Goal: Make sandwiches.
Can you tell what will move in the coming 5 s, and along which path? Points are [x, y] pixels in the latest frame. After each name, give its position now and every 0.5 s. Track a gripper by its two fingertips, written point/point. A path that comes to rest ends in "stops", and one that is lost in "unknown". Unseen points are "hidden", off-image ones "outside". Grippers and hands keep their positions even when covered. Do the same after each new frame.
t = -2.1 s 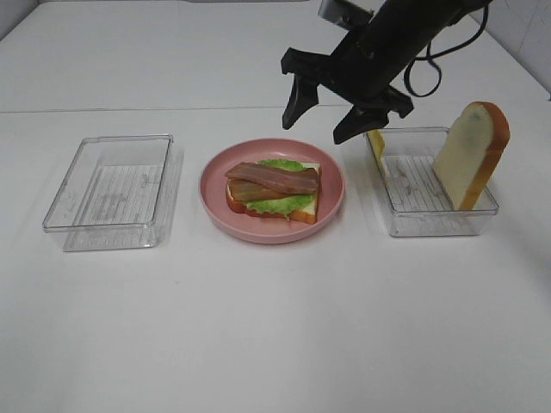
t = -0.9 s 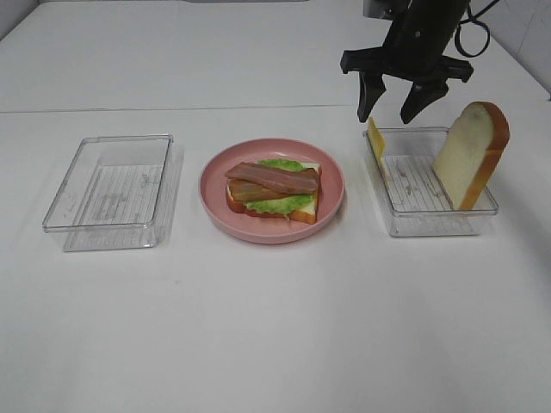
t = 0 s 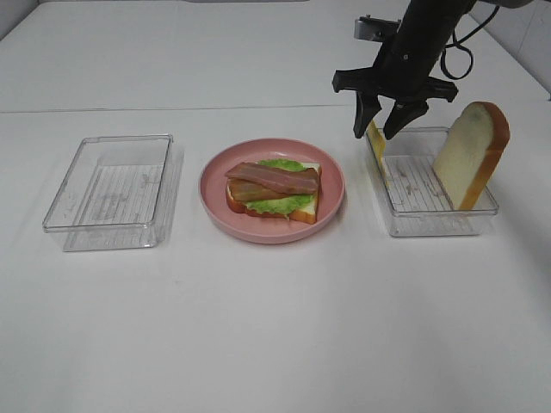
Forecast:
yellow cheese slice: [378, 150] [379, 150] [379, 139] [329, 102] [294, 112] [276, 149] [279, 172] [282, 176] stops
black robot gripper: [358, 137]/[387, 139] [370, 143]/[383, 141] [375, 132]/[383, 130] [327, 89]/[334, 89] [297, 97]/[304, 97] [285, 135]/[292, 133] [273, 147]/[314, 152] [319, 100]/[379, 105] [410, 60]/[477, 63] [452, 120]/[520, 125] [470, 136]/[517, 135]

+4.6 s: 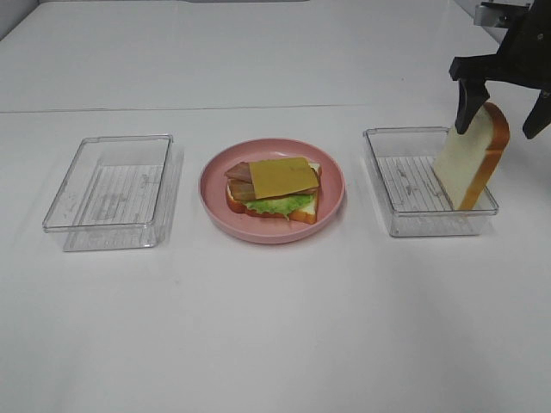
white bread slice: [472, 155] [472, 155] [436, 149] [343, 133] [271, 130] [257, 161] [265, 169] [269, 174] stops
black robot gripper: [461, 132]/[529, 138] [472, 137]/[514, 134] [445, 134]/[470, 129] [357, 118]/[383, 120] [288, 116]/[313, 122] [273, 148]/[297, 156] [278, 157]/[319, 177] [281, 163]/[331, 188] outside outside outside

